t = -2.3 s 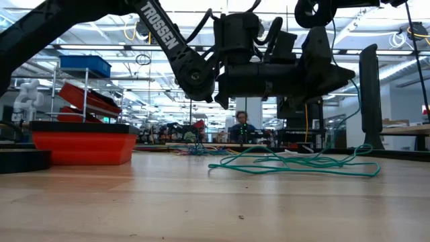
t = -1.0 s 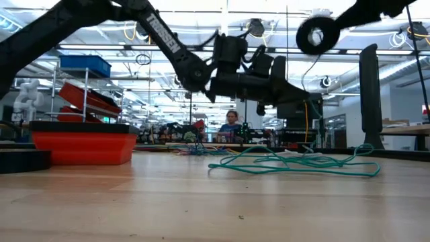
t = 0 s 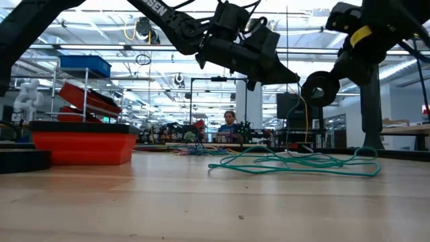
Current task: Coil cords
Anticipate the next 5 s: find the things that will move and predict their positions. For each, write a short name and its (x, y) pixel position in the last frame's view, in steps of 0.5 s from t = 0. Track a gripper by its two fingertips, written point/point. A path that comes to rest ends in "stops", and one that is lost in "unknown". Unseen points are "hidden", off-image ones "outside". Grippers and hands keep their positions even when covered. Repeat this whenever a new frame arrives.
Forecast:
black spool: (320, 89) (314, 91) (311, 88) (303, 77) (301, 66) (305, 46) (311, 29) (316, 17) stops
robot's left gripper: (299, 79)/(299, 79) (300, 71)/(300, 71) (299, 85)/(299, 85) (314, 68)/(314, 68) (318, 58)/(319, 58) (318, 59)/(322, 56) (337, 41)/(343, 36) (333, 17)/(338, 12) (336, 34)/(340, 29) (337, 28)/(339, 25) (330, 29)/(330, 25)
robot's right gripper: (328, 78)/(328, 78) (323, 81)/(323, 81) (320, 79)/(320, 79) (314, 67)/(314, 67) (311, 62)/(311, 62) (315, 41)/(315, 41) (321, 25)/(321, 25) (329, 13)/(329, 13) stops

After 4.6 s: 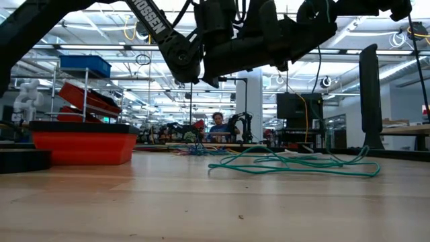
black spool: (316, 13) (316, 14) (316, 14) (318, 14) (320, 16) (320, 28) (319, 38) (320, 38) (320, 39) (320, 51) (319, 66)
green cord: (301, 149) (302, 149) (302, 149) (302, 149) (301, 149) (299, 147) (298, 146) (295, 145) (292, 145) stops
robot's left gripper: (336, 28)/(338, 25) (328, 29)/(327, 25) (330, 40)/(330, 40) (345, 34)/(345, 34) (337, 31)/(337, 31) (324, 26)/(324, 26) (326, 25)/(326, 25) (298, 73)/(298, 73) (265, 59)/(265, 59) (267, 46)/(267, 46) (266, 47)/(266, 47)
robot's right gripper: (330, 12)/(330, 12) (330, 12)/(330, 12) (330, 12)/(330, 12) (330, 11)/(330, 11) (333, 12)/(333, 12) (333, 22)/(333, 22) (328, 38)/(328, 38) (331, 29)/(331, 29) (331, 29)/(331, 29) (329, 44)/(329, 44) (324, 61)/(324, 61)

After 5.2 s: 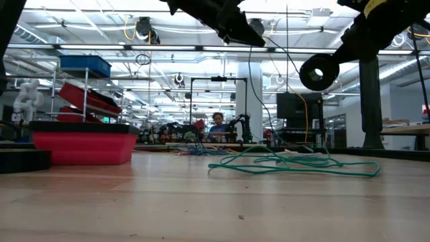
black spool: (319, 72) (310, 68) (301, 64) (294, 59) (296, 51) (298, 42) (300, 37) (304, 34) (309, 23) (315, 16) (321, 23)
robot's left gripper: (263, 45)/(263, 45) (277, 16)/(277, 16) (308, 6)/(308, 6) (320, 21)/(320, 21) (313, 33)/(313, 33) (306, 56)/(306, 56) (327, 45)/(327, 45) (325, 47)/(325, 47) (320, 49)/(320, 49) (316, 56)/(317, 55) (307, 71)/(308, 70)
robot's right gripper: (328, 63)/(328, 63) (320, 69)/(320, 69) (308, 67)/(308, 67) (305, 54)/(305, 54) (308, 49)/(308, 49) (311, 38)/(311, 38) (309, 35)/(309, 35) (313, 23)/(313, 23) (318, 13)/(318, 13) (328, 5)/(328, 5) (332, 12)/(332, 12)

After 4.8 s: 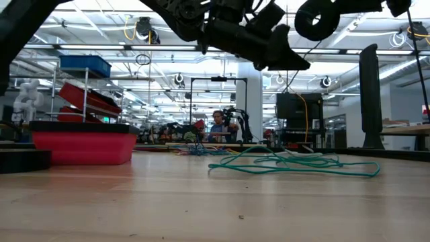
black spool: (317, 19) (326, 30) (334, 57) (340, 92) (347, 133) (352, 142) (353, 138) (342, 130) (328, 122) (314, 114) (313, 92)
green cord: (295, 148) (296, 149) (297, 153) (297, 157) (298, 160) (299, 161) (299, 160) (298, 159) (297, 158) (296, 156) (297, 154)
robot's left gripper: (309, 65)/(311, 65) (302, 79)/(303, 79) (297, 89)/(297, 89) (300, 125)/(300, 125) (305, 136)/(305, 136) (308, 138)/(308, 138) (309, 138)/(309, 138) (312, 120)/(312, 120) (316, 102)/(316, 102) (323, 89)/(323, 89) (325, 85)/(326, 84)
robot's right gripper: (329, 11)/(329, 11) (336, 21)/(336, 21) (342, 46)/(342, 46) (350, 86)/(350, 86) (358, 128)/(358, 128) (369, 147)/(369, 147) (373, 152)/(373, 152) (368, 147)/(368, 147) (347, 136)/(347, 136) (333, 122)/(333, 122) (324, 103)/(324, 103)

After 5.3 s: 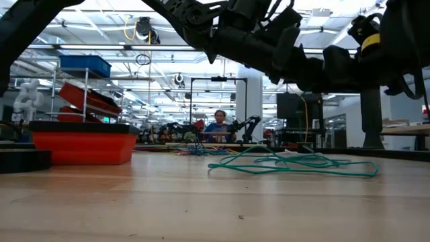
black spool: (314, 77) (319, 61) (323, 44) (326, 31) (328, 23) (332, 9) (336, 1) (335, 0) (332, 1) (333, 18) (334, 54)
robot's left gripper: (330, 79)/(331, 79) (340, 62)/(341, 61) (345, 41)/(347, 41) (347, 37)/(349, 37) (341, 56)/(344, 55) (329, 76)/(330, 76) (332, 77)/(332, 77) (339, 88)/(340, 87) (329, 100)/(329, 100) (305, 92)/(305, 92) (285, 92)/(285, 92)
robot's right gripper: (322, 90)/(322, 90) (320, 74)/(320, 74) (323, 58)/(323, 58) (320, 51)/(320, 51) (324, 40)/(324, 40) (331, 21)/(331, 21) (335, 1)/(335, 1) (335, 1)/(335, 1) outside (336, 28)/(336, 28) (350, 76)/(350, 76)

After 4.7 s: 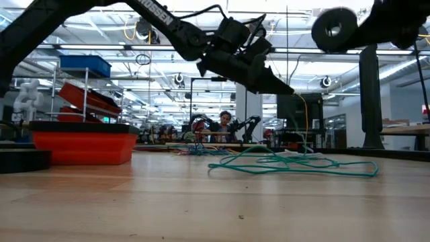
black spool: (335, 30) (334, 70) (326, 87) (314, 90) (303, 81) (302, 63) (310, 39) (323, 14) (332, 3) (334, 2) (335, 1)
robot's left gripper: (294, 91)/(294, 91) (285, 92)/(285, 92) (292, 84)/(292, 84) (311, 68)/(311, 68) (318, 61)/(318, 61) (318, 73)/(318, 73) (321, 66)/(322, 66) (319, 75)/(319, 75) (309, 79)/(310, 78) (308, 82)/(307, 80) (330, 80)/(333, 75)
robot's right gripper: (342, 47)/(342, 47) (349, 86)/(349, 86) (344, 106)/(344, 106) (328, 96)/(328, 96) (314, 89)/(314, 89) (309, 75)/(309, 75) (314, 53)/(314, 53) (326, 28)/(326, 28) (337, 10)/(337, 10) stops

